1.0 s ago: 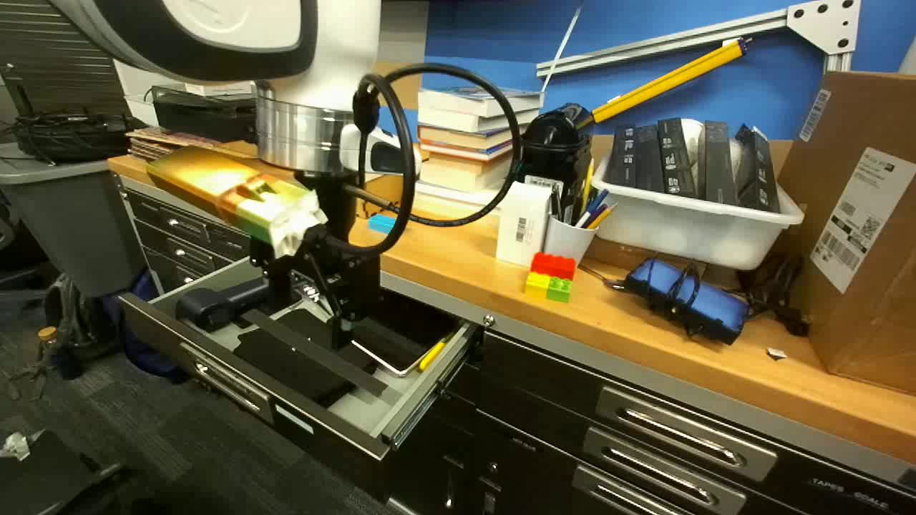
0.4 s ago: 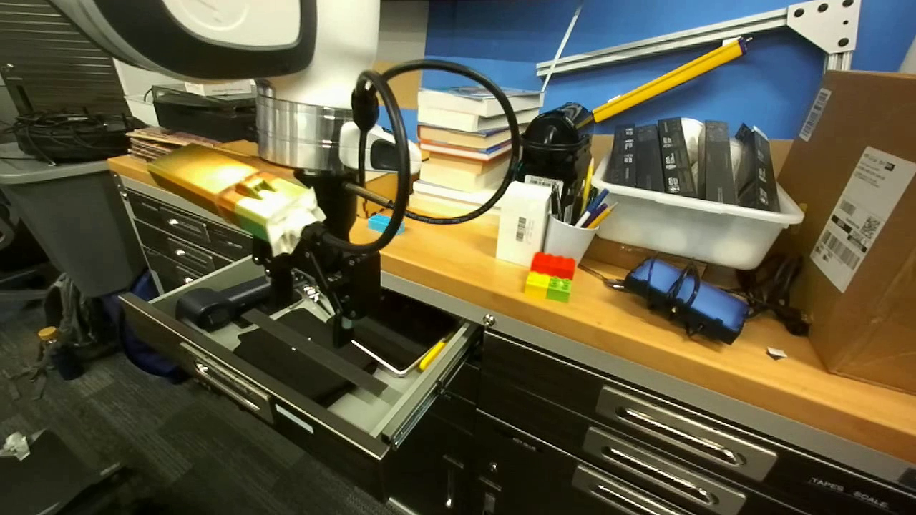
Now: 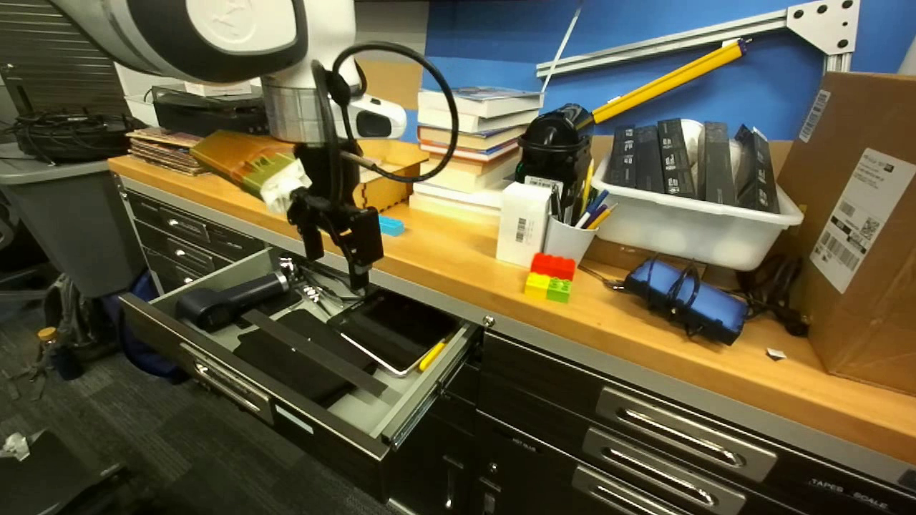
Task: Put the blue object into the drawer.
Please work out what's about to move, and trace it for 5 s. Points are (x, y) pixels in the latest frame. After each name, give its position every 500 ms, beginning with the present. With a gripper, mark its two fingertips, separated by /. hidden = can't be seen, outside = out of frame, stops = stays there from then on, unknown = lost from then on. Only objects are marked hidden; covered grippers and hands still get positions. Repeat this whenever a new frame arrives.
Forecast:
blue toy brick: (386, 225) (386, 225) (386, 225) (386, 225) (386, 225) (385, 225) (379, 232) (369, 258) (354, 305) (347, 331) (349, 333)
gripper: (359, 287)/(318, 261) (341, 240)/(311, 226) (353, 220)/(321, 213) (381, 212)/(347, 208) (404, 214)/(369, 211) (411, 228)/(378, 225) (399, 231)/(373, 229) (392, 260)/(363, 256) (375, 318)/(346, 311) (371, 329)/(332, 318) (352, 374)/(311, 355)

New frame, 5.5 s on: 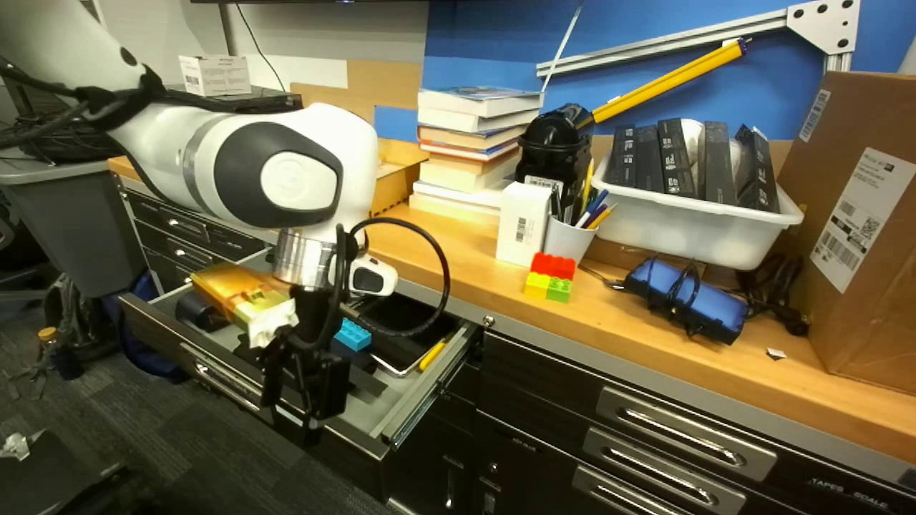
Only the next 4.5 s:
blue toy brick: (351, 335) (358, 329) (379, 310) (395, 298) hidden hidden hidden hidden hidden hidden
black drawer with metal handle: (301, 352) (309, 347) (332, 333) (355, 322) (367, 318) stops
gripper: (310, 441)/(272, 405) (301, 447)/(274, 425) (339, 397)/(299, 374) (350, 361)/(312, 345) (365, 332)/(329, 319) (364, 317)/(331, 305) (361, 308)/(329, 294) (353, 288)/(319, 273) (358, 302)/(320, 293) (320, 284)/(271, 280)

